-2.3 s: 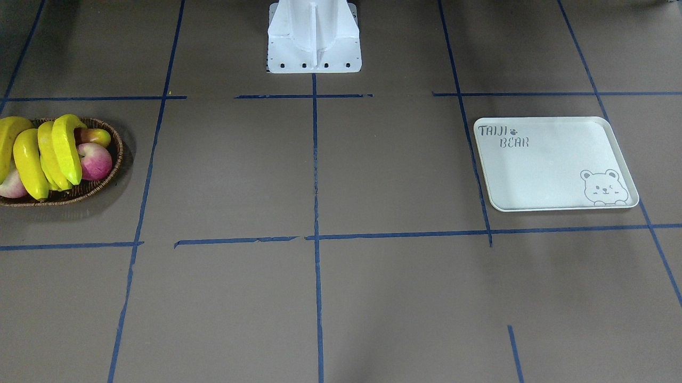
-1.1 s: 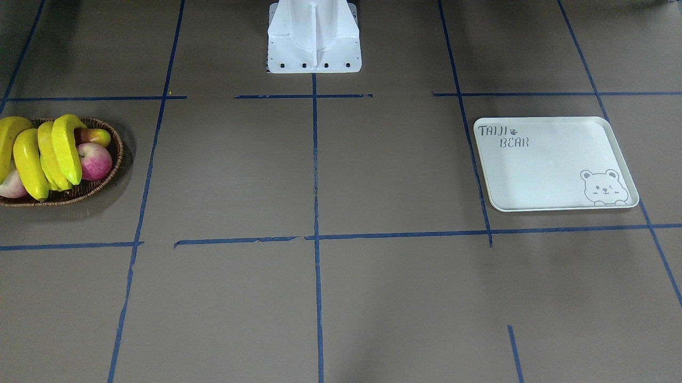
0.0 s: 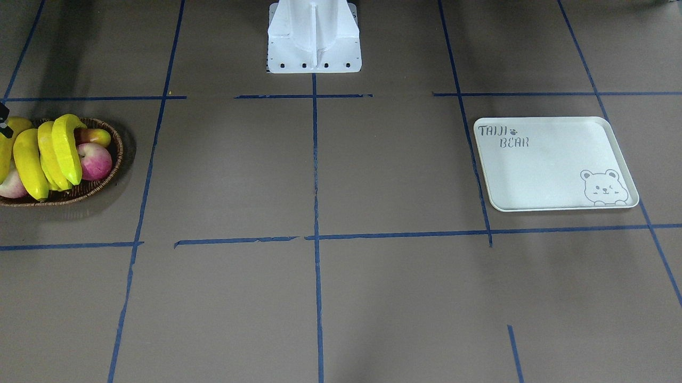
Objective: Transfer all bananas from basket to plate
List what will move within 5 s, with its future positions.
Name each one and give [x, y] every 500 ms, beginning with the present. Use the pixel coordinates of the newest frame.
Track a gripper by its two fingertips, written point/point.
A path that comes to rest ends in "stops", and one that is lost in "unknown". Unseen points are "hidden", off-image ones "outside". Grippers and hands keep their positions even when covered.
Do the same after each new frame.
golden yellow banana: [5, 143] [5, 143] [4, 134] [3, 123] [3, 115] [27, 127] [51, 139] [81, 148] [136, 145] [230, 132] [260, 124]
robot's left gripper: outside outside outside outside outside outside/[676, 127] [654, 139]/[615, 119] [573, 133]/[541, 112] [485, 125]/[454, 101] [441, 130]/[407, 108] [397, 127]/[363, 106]
robot's right gripper: [11, 136]/outside [21, 135]/outside [14, 136]/outside [10, 130]/outside outside outside [33, 133]/[18, 142] [100, 133]/[86, 142] [176, 132]/[162, 142] [246, 120]/[233, 130] [292, 109]/[278, 119]

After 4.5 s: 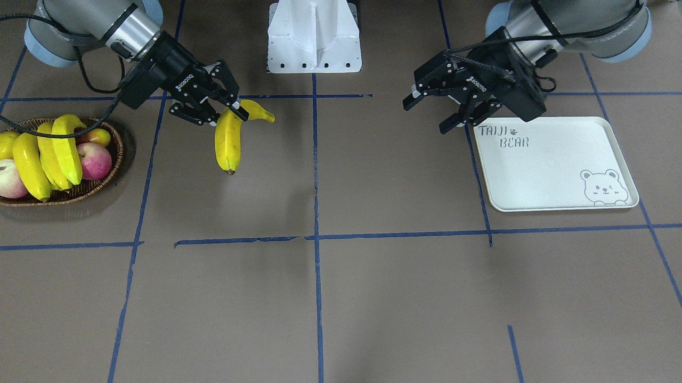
golden yellow banana: [231, 132] [260, 124] [289, 117] [306, 116] [318, 117] [330, 119] [336, 120] [339, 121] [406, 139] [476, 156] [543, 158]
robot's left gripper: [440, 130]/[407, 108] [397, 127]/[362, 106] [365, 126]/[329, 106] [356, 132]/[319, 113] [347, 131]/[317, 117] [342, 129]/[315, 118] [334, 126]/[321, 120] [337, 127]/[325, 122] [380, 151]/[368, 149] [476, 179]/[465, 183] [555, 172]/[545, 177]
robot's right gripper: [246, 120]/[233, 130] [293, 109]/[279, 119] [317, 100]/[303, 110] [334, 94]/[320, 104] [342, 101]/[327, 111] [348, 99]/[333, 109] [349, 98]/[334, 109] [348, 96]/[315, 117] [305, 117]/[267, 136] [232, 148]/[192, 162] [137, 167]/[96, 179]

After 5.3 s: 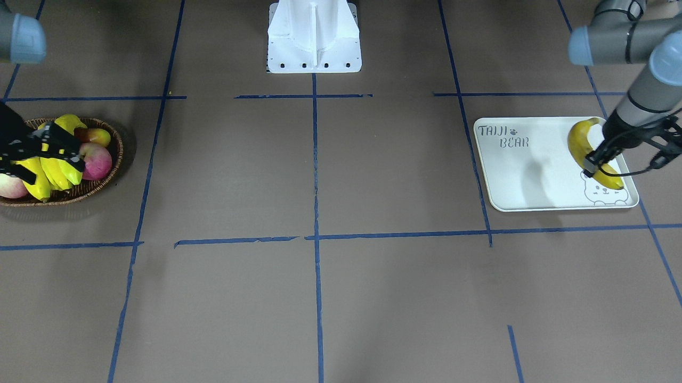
golden yellow banana: [588, 154] [609, 165] [604, 169] stops
robot's left gripper: [595, 169]/[586, 175] [618, 179]/[611, 185] [618, 175]/[610, 183] [620, 162]/[603, 177] [619, 165]/[601, 178] [618, 165]/[600, 178] [618, 166]/[600, 179] [617, 168]/[599, 180] stops
robot's right gripper: [84, 169]/[39, 181] [59, 168]/[12, 180] [56, 167]/[9, 179] [45, 149]/outside [58, 112]/[12, 122] [67, 108]/[29, 115] [80, 118]/[48, 124] [85, 122]/[56, 127] [85, 124]/[62, 128] [83, 122]/[67, 125] [90, 111]/[75, 116]

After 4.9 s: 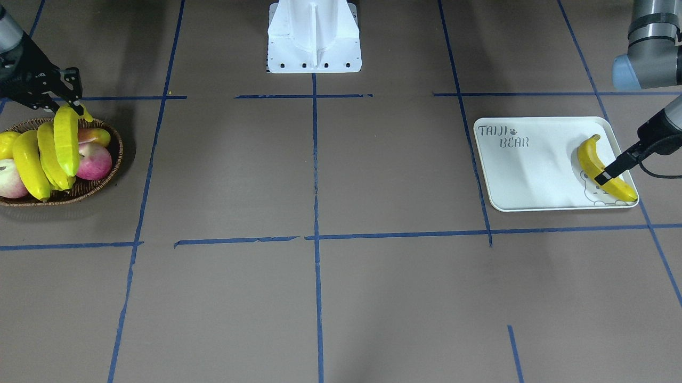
bright yellow banana: [67, 137] [129, 163] [196, 167] [263, 168] [311, 166] [321, 160] [325, 157] [329, 155] [333, 153] [360, 159] [400, 167]
robot's left gripper: [615, 171]/[596, 183] [588, 180]/[567, 185] [527, 194]/[502, 190] [425, 181]/[396, 171] [365, 170]/[334, 157] [349, 164]/[317, 150] [335, 158]/[308, 149] [328, 157]/[308, 150] [326, 158]/[314, 154] [338, 167]/[326, 164] [392, 180]/[383, 179]
robot's right gripper: [86, 111]/[71, 115] [140, 134]/[126, 140] [220, 147]/[207, 153] [291, 144]/[278, 150] [327, 138]/[314, 145] [335, 132]/[322, 139] [342, 124]/[329, 131] [344, 121]/[331, 129] [344, 121]/[330, 129] [340, 111]/[304, 133] [280, 129]/[245, 149]

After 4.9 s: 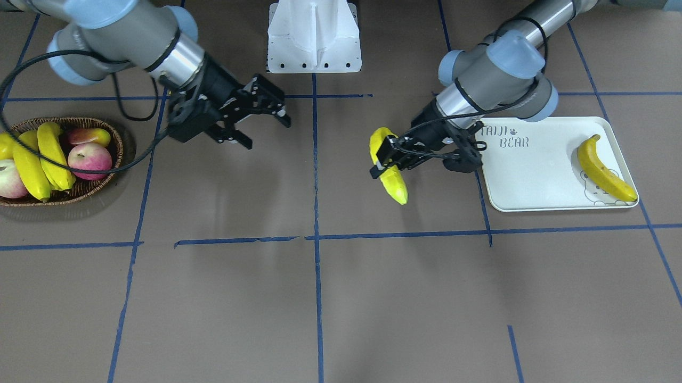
bright yellow banana: [388, 166] [472, 173] [537, 167] [571, 163] [580, 165] stops
robot's left gripper: [380, 178]/[370, 177] [469, 188]/[461, 191] [539, 180]/[531, 186] [573, 177]/[565, 184] [602, 172]/[585, 185] [610, 172]/[586, 184] [605, 175]/[580, 185] stops
robot's right gripper: [291, 124]/[256, 145] [228, 163]/[191, 178] [196, 181]/[155, 193] [193, 181]/[152, 194] [186, 182]/[145, 194] [155, 178]/[114, 188] [94, 142]/[49, 154] [64, 134]/[21, 145] [70, 134]/[37, 143] [68, 137]/[46, 143] [65, 137]/[49, 142]

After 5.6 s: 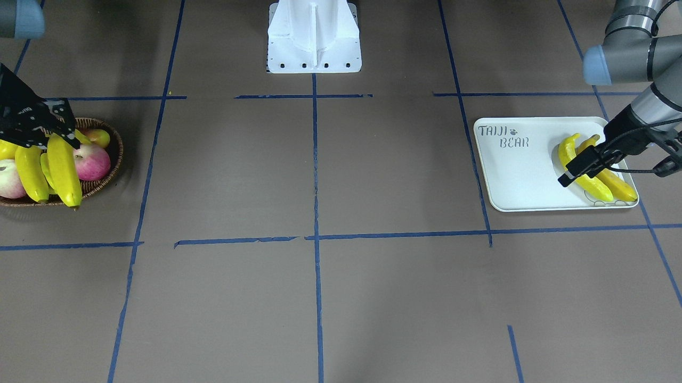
long yellow banana: [64, 167] [126, 180] [185, 186] [235, 174] [286, 161] [313, 155] [317, 155] [321, 154] [360, 165] [402, 176] [443, 188]
robot's left gripper: [586, 177]/[562, 184] [555, 180]/[530, 182] [482, 180]/[453, 176] [426, 168]/[396, 164] [382, 162]/[351, 160] [350, 158]/[318, 157] [335, 157]/[304, 155] [319, 158]/[304, 157] [319, 162]/[308, 161] [342, 175]/[332, 176] [433, 201]/[425, 204]
robot's right gripper: [79, 147]/[64, 153] [136, 166]/[122, 171] [204, 167]/[190, 173] [271, 157]/[257, 162] [312, 141]/[298, 147] [330, 131]/[317, 138] [332, 129]/[319, 136] [332, 128]/[319, 135] [335, 125]/[314, 136] [321, 121]/[286, 140] [263, 151]/[226, 165]

